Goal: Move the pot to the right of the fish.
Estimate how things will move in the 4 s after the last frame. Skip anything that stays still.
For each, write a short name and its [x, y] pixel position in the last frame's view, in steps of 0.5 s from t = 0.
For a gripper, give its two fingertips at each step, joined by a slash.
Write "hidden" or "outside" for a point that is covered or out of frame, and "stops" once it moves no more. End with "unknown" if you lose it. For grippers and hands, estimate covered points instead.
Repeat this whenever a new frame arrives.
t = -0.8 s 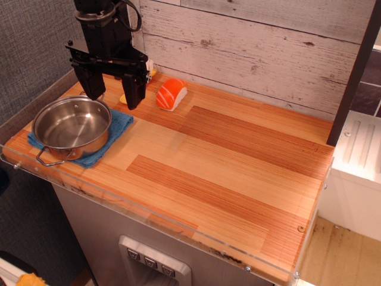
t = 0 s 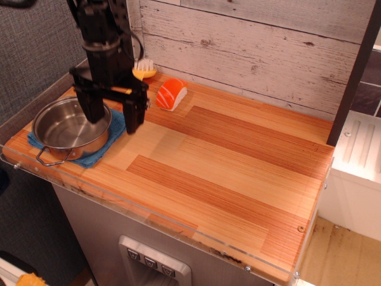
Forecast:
steel pot: [73, 129] [73, 129] [78, 127] [81, 107] [102, 98] [152, 105] [203, 113] [223, 116] [223, 116]
black robot gripper: [95, 121]/[132, 132] [98, 135]/[128, 146] [106, 142]/[115, 147] [110, 118]/[120, 122] [132, 108]/[141, 111] [179, 119]/[188, 123] [226, 131]/[235, 135] [224, 109]/[245, 116] [189, 66]/[230, 76]

